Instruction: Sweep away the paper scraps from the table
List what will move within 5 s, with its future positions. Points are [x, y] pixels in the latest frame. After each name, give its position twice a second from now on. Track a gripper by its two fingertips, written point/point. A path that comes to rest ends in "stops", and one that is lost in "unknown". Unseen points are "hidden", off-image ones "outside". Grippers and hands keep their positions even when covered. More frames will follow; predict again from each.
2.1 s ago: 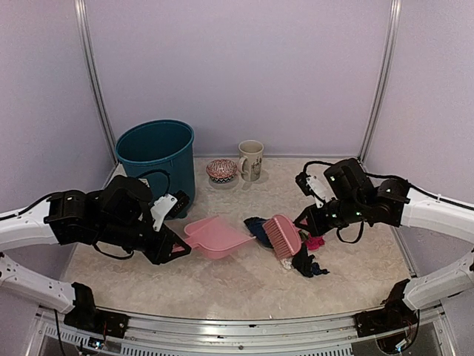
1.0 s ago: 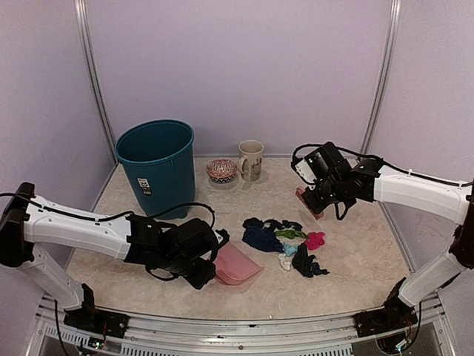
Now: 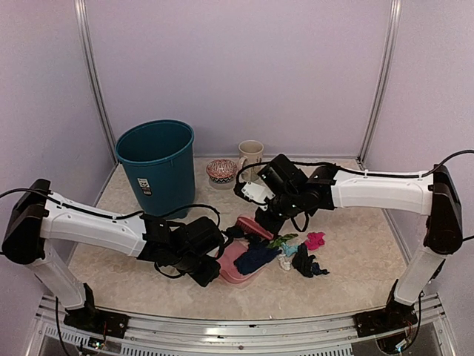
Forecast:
pink dustpan: [236, 264] [236, 263] [236, 261] [237, 258] [237, 257] [238, 259] [240, 262] [244, 265] [246, 267] stops
pink hand brush: [257, 226] [250, 224] [253, 206] [243, 224] [251, 224] [277, 212] [301, 200] hidden [291, 235] [270, 241] [272, 240]
large navy paper scrap: [256, 258] [261, 264] [264, 266] [266, 263] [266, 263] [266, 264] [267, 266] [269, 268] stops
green paper scrap: [283, 240] [281, 242] [281, 242] [281, 242] [281, 242] [281, 242] [281, 242] [281, 241] [272, 244] [256, 250] [253, 249]
magenta paper scrap: [315, 240] [315, 240] [315, 240] [315, 240] [315, 240] [315, 240] [315, 240] [311, 241] [291, 245] [267, 251] [267, 252]
light blue paper scrap: [290, 249] [290, 249] [290, 249] [290, 249] [290, 249] [290, 249] [290, 249] [289, 250] [282, 254] [271, 262] [269, 261]
large black paper scrap: [303, 260] [303, 260] [303, 260] [303, 260] [303, 260] [303, 260] [303, 260] [303, 260] [301, 259] [291, 257] [293, 256]
small black paper scrap: [234, 232] [229, 237] [230, 234] [231, 233] [231, 232] [232, 234] [237, 237] stops
crumpled dark blue paper scrap: [250, 238] [241, 250] [243, 248] [246, 246] [245, 245] [246, 247] [249, 249] [253, 251] [252, 255] [246, 258] [243, 258]
elongated dark blue paper scrap: [261, 243] [258, 251] [258, 248] [258, 249] [260, 248] [261, 247] [261, 248] [262, 249] [258, 256] [252, 265] [251, 265]
robot's left gripper: [211, 269]/[217, 274] [211, 270]/[217, 274] [214, 268]/[220, 272] [218, 264]/[224, 268] [217, 263]/[223, 268] [217, 266]/[223, 270] [220, 270]/[225, 275] [223, 273]/[228, 278] [225, 274]/[230, 279] stops
robot's right gripper: [257, 221]/[257, 220] [258, 216]/[259, 215] [259, 201]/[259, 200] [241, 224]/[241, 222] [254, 229]/[254, 228] [285, 203]/[286, 202] [318, 204]/[319, 203] [320, 223]/[321, 223] [292, 230]/[293, 229] [268, 240]/[269, 239] [276, 234]/[277, 233]

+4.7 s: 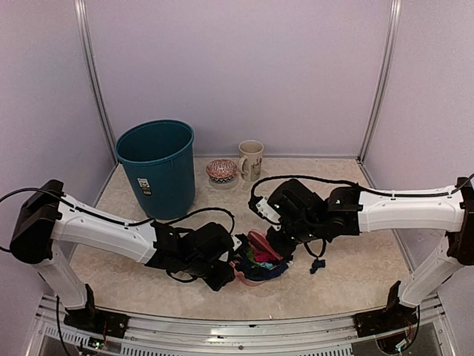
pink dustpan: [247, 266] [248, 265] [244, 257] [245, 239] [249, 217] [236, 178] [207, 142] [168, 127] [159, 126] [152, 114] [152, 115]
pink hand brush: [267, 245] [277, 236] [292, 218] [316, 211] [321, 213] [317, 211] [311, 212] [307, 212] [310, 209] [313, 207] [315, 206]
large navy paper scrap: [267, 271] [268, 269] [267, 267] [262, 258] [255, 254] [245, 258] [239, 261] stops
green paper scrap: [251, 254] [255, 244] [254, 235] [263, 227] hidden hidden [260, 228] stops
magenta paper scrap: [262, 255] [272, 249] [278, 240] stops
light blue paper scrap: [267, 265] [270, 257] [270, 250] [277, 242] [271, 245] stops
white paper scrap: [288, 263] [280, 261] [281, 254] stops
large black paper scrap: [284, 256] [301, 255] [301, 249] stops
small black paper scrap: [241, 240] [238, 238] [225, 232] [226, 225] hidden hidden [210, 231] stops
crumpled dark blue paper scrap: [243, 260] [244, 256] [240, 246] [239, 234] [240, 213] [229, 176] [200, 141] [162, 124] hidden [135, 113] hidden
elongated dark blue paper scrap: [250, 266] [253, 264] [253, 257] [253, 242] [256, 226] [247, 184] [218, 142] [174, 119] hidden hidden hidden
robot's left gripper: [227, 272]/[232, 277] [228, 271]/[233, 276] [225, 267]/[231, 271] [222, 255]/[229, 260] [223, 236]/[230, 240] [215, 206]/[222, 211] [184, 155]/[192, 156] [146, 147]/[151, 144] [145, 149]/[146, 144] [136, 140]/[134, 133] [139, 138]/[135, 130]
robot's right gripper: [268, 239]/[269, 238] [282, 231]/[283, 230] [297, 215]/[299, 214] [323, 207]/[324, 206] [329, 209]/[331, 209] [325, 208]/[327, 207] [319, 208]/[320, 207] [315, 209]/[317, 208] [319, 205]/[320, 205] [322, 205]/[323, 204] [324, 203]/[325, 202]

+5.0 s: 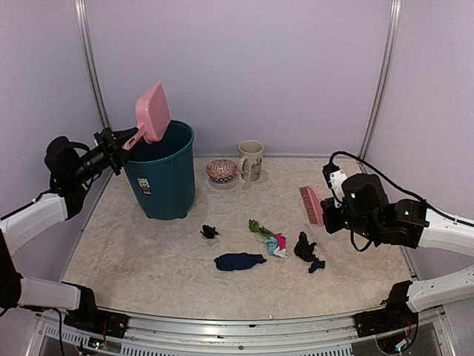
pink dustpan: [152, 115] [158, 102] [163, 100] [171, 115] [174, 127] [171, 134] [168, 141] [166, 140] [166, 139] [159, 134] [153, 131]
pink hand brush: [315, 205] [316, 204] [305, 204] [268, 208] [236, 217] [215, 212] [217, 220] [237, 239] [243, 218] [229, 211] [211, 247]
small black paper scrap: [210, 231] [210, 231] [210, 231] [210, 231] [210, 231] [210, 231] [210, 231] hidden [244, 252] [244, 252] hidden
robot's left gripper: [140, 138]/[137, 131] [147, 125]/[145, 118] [146, 125]/[147, 119] [149, 135]/[154, 133] [151, 151]/[156, 151] [149, 153]/[155, 153] [146, 161]/[152, 161] [146, 160]/[151, 160] [145, 160]/[150, 160] [139, 157]/[145, 157] [133, 154]/[139, 154]
robot's right gripper: [324, 203]/[325, 202] [325, 201]/[327, 201] [317, 202]/[318, 201] [285, 204]/[286, 203] [255, 224]/[255, 222] [225, 212]/[224, 210] [220, 227]/[219, 225] [247, 244]/[246, 243] [272, 231]/[272, 229] [247, 208]/[248, 206] [215, 242]/[216, 241]

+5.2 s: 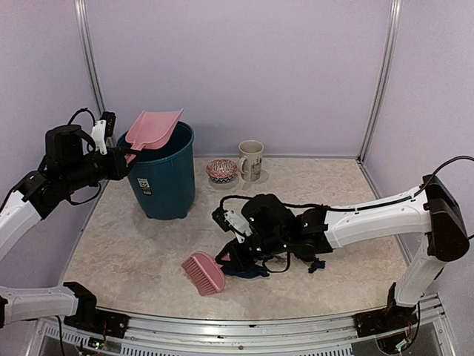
pink dustpan: [153, 131] [185, 146] [217, 162] [225, 195] [228, 233] [236, 259] [245, 261] [248, 253] [251, 255] [253, 261] [255, 267]
pink hand brush: [206, 272] [243, 254] [279, 235] [301, 207] [318, 191] [315, 201] [297, 214] [274, 227] [266, 228] [298, 212] [324, 228]
large navy paper scrap: [243, 268] [266, 263] [290, 257] [288, 256] [287, 255] [287, 255] [286, 256] [284, 263] [281, 273] [281, 280] [284, 286]
green paper scrap: hidden hidden [270, 228] [270, 228] [270, 228] [270, 228] [269, 228] [258, 237] [245, 251] [250, 258] [251, 264]
magenta paper scrap: hidden hidden hidden [295, 228] [295, 228] [295, 228] [294, 229] [279, 237] [261, 248] [263, 255] [264, 261]
light blue paper scrap: hidden hidden [297, 238] [297, 238] [296, 238] [296, 238] [295, 239] [286, 246] [276, 255] [279, 262] [282, 267]
white paper scrap: hidden hidden [299, 248] [298, 249] [297, 249] [297, 249] [296, 250] [293, 255] [288, 264] [291, 273] [294, 276]
large black paper scrap: [304, 248] [310, 247] [315, 246] stops
small black paper scrap: hidden hidden hidden hidden [283, 237] [283, 237] [282, 239] [274, 249] [264, 259] [265, 266] [267, 272]
robot's left gripper: [133, 154]/[139, 154] [148, 160]/[154, 160] [186, 180]/[192, 182] [192, 204]/[198, 208] [202, 254]/[208, 259] [209, 270]/[214, 276] [222, 266]/[228, 272] [227, 259]/[232, 264] [228, 262]/[233, 267] [232, 269]/[237, 274] [232, 275]/[237, 281]
robot's right gripper: [218, 259]/[219, 258] [254, 238]/[255, 238] [292, 225]/[294, 225] [312, 193]/[314, 193] [329, 185]/[330, 185] [317, 193]/[318, 192] [291, 210]/[292, 209] [269, 224]/[270, 223] [261, 225]/[262, 223] [295, 209]/[296, 207] [332, 216]/[334, 215]

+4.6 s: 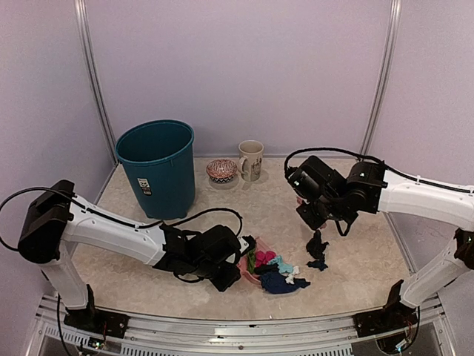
pink dustpan: [254, 263] [255, 267] [256, 269] [259, 268] [261, 261] [260, 244] [259, 223] [255, 196] [236, 159] [189, 133] [169, 134]
pink hand brush: [312, 210] [328, 233] [325, 248] [300, 247] [287, 242] [297, 227] [316, 211] [329, 208] [328, 208] [324, 210] [322, 212]
green paper scrap: [251, 260] [251, 266] [250, 268] [253, 265] [252, 258] [249, 244] [247, 227] [241, 201] [219, 163] [170, 136] [153, 141]
magenta paper scrap: [264, 257] [264, 262] [265, 263] [265, 264] [262, 262] [260, 247] [259, 228] [254, 201] [233, 163] [184, 132] [159, 136]
light blue paper scrap: [281, 264] [282, 268] [283, 269] [284, 269] [281, 266] [278, 249] [279, 227] [276, 199] [255, 160] [203, 121] [175, 116]
large black paper scrap: [316, 245] [316, 245] [308, 249] [284, 251] [269, 247] [268, 228] [270, 202] [266, 175] [243, 138] [190, 110] hidden
small navy paper scrap: [318, 264] [318, 264] [313, 267] [296, 264] [285, 259] [284, 241] [286, 218] [284, 190] [264, 151] [209, 113] hidden
small black paper scrap: [266, 269] [267, 273] [268, 276] [269, 277] [270, 272] [270, 256] [270, 236] [267, 209] [246, 169] [197, 131] hidden
robot's left gripper: [233, 273]/[238, 278] [232, 276]/[237, 282] [233, 278]/[238, 284] [235, 277]/[240, 283] [239, 270]/[244, 276] [236, 259]/[241, 264] [236, 243]/[242, 248] [235, 217]/[242, 221] [211, 182]/[219, 185] [167, 150]/[174, 149] [157, 159]/[161, 156]
robot's right gripper: [310, 206]/[311, 205] [334, 221]/[335, 220] [329, 236]/[330, 235] [300, 234]/[301, 234] [287, 233]/[289, 232] [295, 217]/[297, 216] [316, 199]/[317, 198] [331, 200]/[332, 199] [329, 201]/[331, 200] [325, 203]/[326, 202] [322, 204]/[324, 203]

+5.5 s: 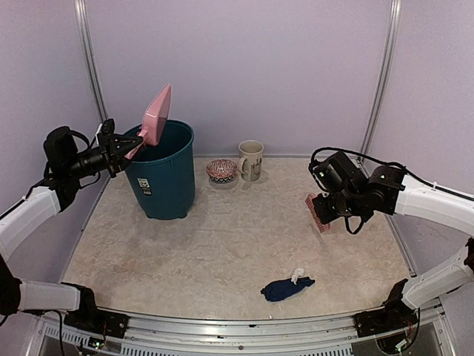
pink dustpan: [154, 119] [153, 116] [150, 106] [170, 117] [191, 129] [209, 146] [223, 168] [236, 190] [248, 222] [259, 254] [264, 272]
pink hand brush: [321, 212] [319, 211] [317, 210] [298, 237] [279, 264] [278, 273] [290, 248] [303, 223] [322, 210] [339, 208] [342, 217]
large navy paper scrap: [286, 289] [286, 289] [286, 289] [286, 289] [286, 289] [290, 284] [301, 271] [312, 259] [314, 250] [314, 245] [314, 245]
white paper scrap: [297, 275] [297, 275] [297, 275] [297, 275] [297, 275] [301, 273] [310, 265] [320, 258] [322, 255] stops
robot's left gripper: [143, 146]/[142, 140] [143, 145]/[139, 138] [140, 135]/[137, 129] [142, 126]/[142, 121] [164, 148]/[168, 147] [179, 168]/[184, 169] [187, 184]/[193, 186] [202, 206]/[208, 209] [220, 244]/[226, 249] [229, 270]/[234, 275] [244, 280]/[249, 286]
robot's right gripper: [322, 204]/[323, 203] [321, 203]/[322, 203] [321, 201]/[322, 201] [308, 202]/[309, 202] [290, 237]/[291, 237] [290, 265]/[291, 264] [297, 238]/[298, 238] [306, 211]/[307, 210] [335, 193]/[336, 192] [346, 196]/[347, 195] [343, 210]/[344, 209]

